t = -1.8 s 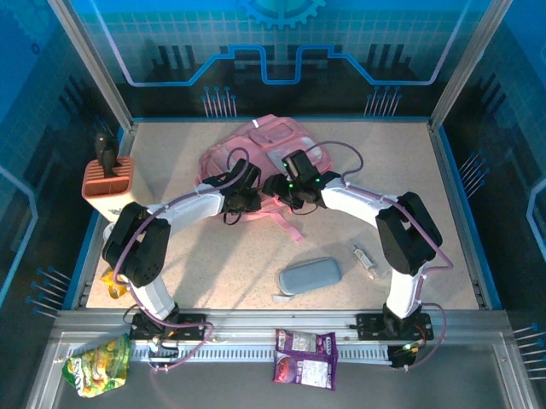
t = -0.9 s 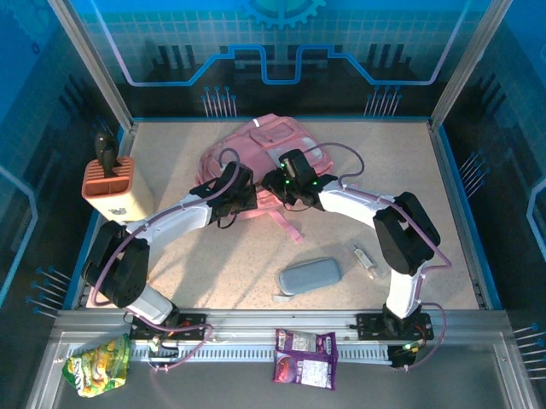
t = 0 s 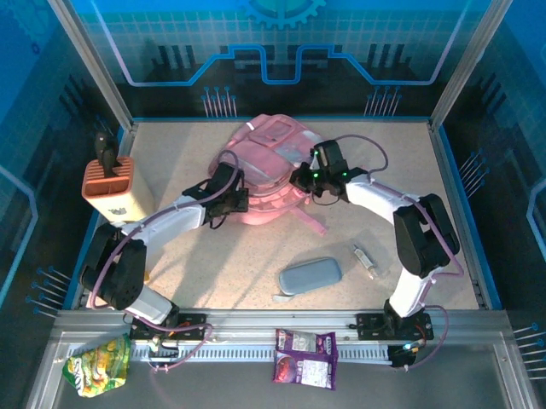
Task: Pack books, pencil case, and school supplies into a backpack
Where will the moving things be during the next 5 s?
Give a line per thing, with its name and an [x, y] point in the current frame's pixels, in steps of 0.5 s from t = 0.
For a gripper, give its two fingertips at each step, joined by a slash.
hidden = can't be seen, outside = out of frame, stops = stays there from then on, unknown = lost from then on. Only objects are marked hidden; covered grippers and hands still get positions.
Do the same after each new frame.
pink backpack: [267, 168] [272, 173] [274, 175] [275, 176] [276, 174] [276, 173] [277, 173] [279, 173] [282, 170] [284, 165] [283, 165]
robot's left gripper: [235, 196]/[235, 196] [280, 199]/[280, 199] [281, 200]/[281, 200] [273, 204]/[273, 204] [262, 205]/[263, 205] [269, 204]/[269, 204] [261, 202]/[261, 202] [237, 187]/[237, 186] [239, 185]/[240, 185] [259, 190]/[259, 190] [244, 181]/[244, 181]
robot's right gripper: [292, 178]/[292, 178] [305, 157]/[312, 163] [293, 186]/[300, 193] [302, 187]/[303, 188] [320, 164]/[324, 168] [293, 178]/[300, 185] [294, 185]/[294, 185] [294, 186]/[295, 186] [295, 183]/[295, 183] [314, 163]/[314, 164] [310, 167]/[310, 167]

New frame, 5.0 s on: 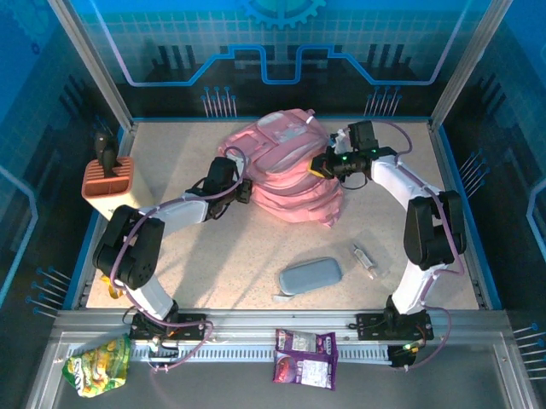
blue-grey pencil case: [310, 276] [310, 276] [310, 276] [310, 276] [303, 270] [295, 265] [290, 261] [287, 257] [285, 251] [300, 233] [319, 222]
robot's left gripper: [244, 181]/[244, 181] [240, 201]/[254, 200] [267, 236]/[283, 236] [264, 255]/[281, 256] [262, 265]/[276, 265] [267, 264]/[274, 264] [268, 263]/[273, 263] [268, 262]/[273, 261] [265, 261]/[273, 260] [248, 232]/[264, 232] [264, 184]/[284, 195]
robot's right gripper: [310, 167]/[310, 167] [312, 190]/[330, 199] [320, 251]/[345, 258] [314, 273]/[338, 281] [292, 247]/[312, 253] [298, 263]/[317, 271] [297, 262]/[311, 270] [288, 251]/[297, 256] [290, 250]/[295, 252] [306, 230]/[310, 233] [328, 219]/[331, 223]

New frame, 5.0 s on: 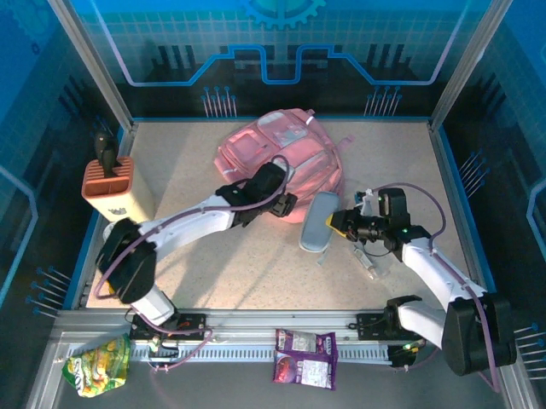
pink backpack: [282, 165] [282, 165] [283, 167] [284, 168] [285, 170] [287, 184] [288, 187] [287, 187] [286, 187] [283, 186] [282, 185]
blue-grey pencil case: [319, 222] [325, 218] [325, 213] [326, 208] [326, 204] [293, 185] [284, 181] [281, 182] hidden hidden hidden
robot's left gripper: [265, 184]/[285, 195] [279, 167]/[297, 182] [285, 169]/[298, 181] [288, 170]/[288, 171] [278, 153]/[279, 154] [274, 162]/[275, 162] [273, 162]/[273, 163] [274, 165]/[274, 165] [274, 171]/[277, 172] [244, 199]/[263, 198] [216, 212]/[232, 202]
robot's right gripper: [328, 219]/[331, 223] [333, 216]/[336, 220] [337, 213]/[340, 217] [340, 211]/[343, 215] [335, 203]/[338, 207] [299, 176]/[302, 179] [292, 173]/[301, 181] [292, 183]/[295, 185] [307, 186]/[314, 189] [309, 205]/[323, 207] [289, 236]/[305, 238]

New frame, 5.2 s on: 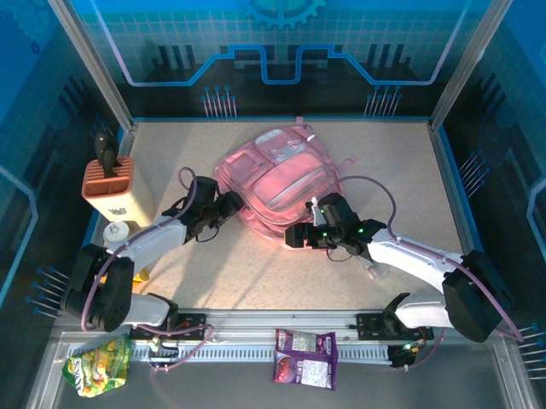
pink backpack: [282, 185] [283, 185] [284, 183] [281, 170] [285, 173] [289, 175] [289, 176] [289, 176] [290, 176] [288, 177] [284, 176]
robot's left gripper: [223, 209]/[236, 200] [237, 195]/[244, 188] [244, 188]/[245, 187] [253, 191]/[254, 190] [262, 196]/[262, 196] [265, 198]/[266, 197] [266, 197]/[266, 197] [266, 196]/[267, 196] [265, 196]/[266, 195] [262, 199]/[262, 198] [260, 197]/[261, 197]
robot's right gripper: [286, 234]/[304, 236] [284, 228]/[304, 230] [285, 204]/[307, 208] [290, 169]/[313, 172] [291, 213]/[316, 210] [281, 223]/[295, 222] [275, 213]/[284, 213] [277, 210]/[282, 211] [284, 211]/[285, 211] [298, 218]/[298, 218] [291, 214]/[297, 212]

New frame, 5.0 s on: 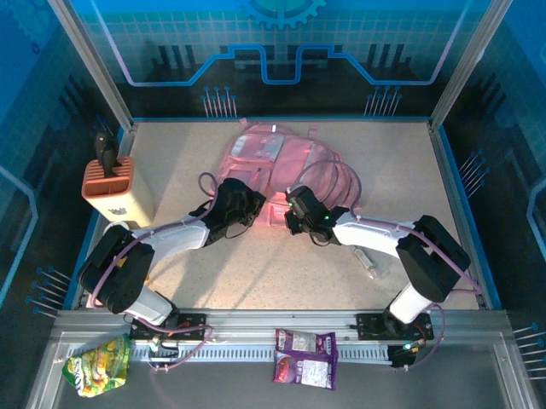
pink backpack: [284, 176] [282, 176] [282, 177] [278, 176] [276, 176] [276, 177] [276, 178] [272, 184] [278, 189] [287, 190] [287, 190]
robot's left gripper: [260, 197]/[261, 197] [260, 196]/[260, 196] [253, 195]/[254, 195] [241, 187]/[244, 185] [253, 213]/[261, 202] [273, 215]/[277, 207] [271, 208]/[272, 207] [250, 206]/[251, 206] [231, 200]/[237, 194] [239, 218]/[246, 207] [255, 223]/[260, 213]
robot's right gripper: [291, 214]/[297, 212] [295, 210]/[296, 210] [317, 207]/[317, 207] [296, 220]/[297, 220] [294, 222]/[295, 221] [293, 221]/[294, 221] [309, 211]/[309, 211] [309, 210]/[309, 209] [277, 231]/[277, 230] stops

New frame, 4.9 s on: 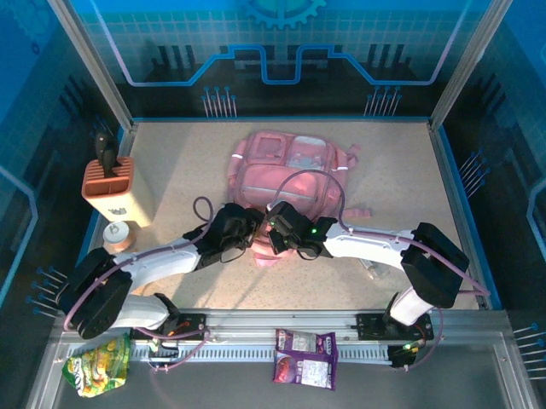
pink backpack: [287, 190] [287, 190] [276, 192] [273, 190] [271, 187] [270, 186] [269, 185] [267, 186] [264, 187] stops
robot's left gripper: [252, 225]/[258, 213] [255, 212]/[255, 212] [234, 205]/[234, 205] [225, 195]/[225, 195] [231, 210]/[239, 197] [254, 209]/[259, 200] [251, 203]/[251, 203] [245, 204]/[245, 204] [233, 213]/[240, 205] [218, 218]/[239, 206] [219, 215]/[247, 204]
robot's right gripper: [275, 231]/[276, 231] [280, 228]/[281, 228] [303, 221]/[304, 221] [308, 208]/[309, 208] [302, 208]/[303, 208] [303, 208]/[304, 208] [311, 198]/[311, 198] [309, 192]/[309, 192] [295, 188]/[310, 186] [275, 182]/[290, 184] [281, 181]/[282, 181]

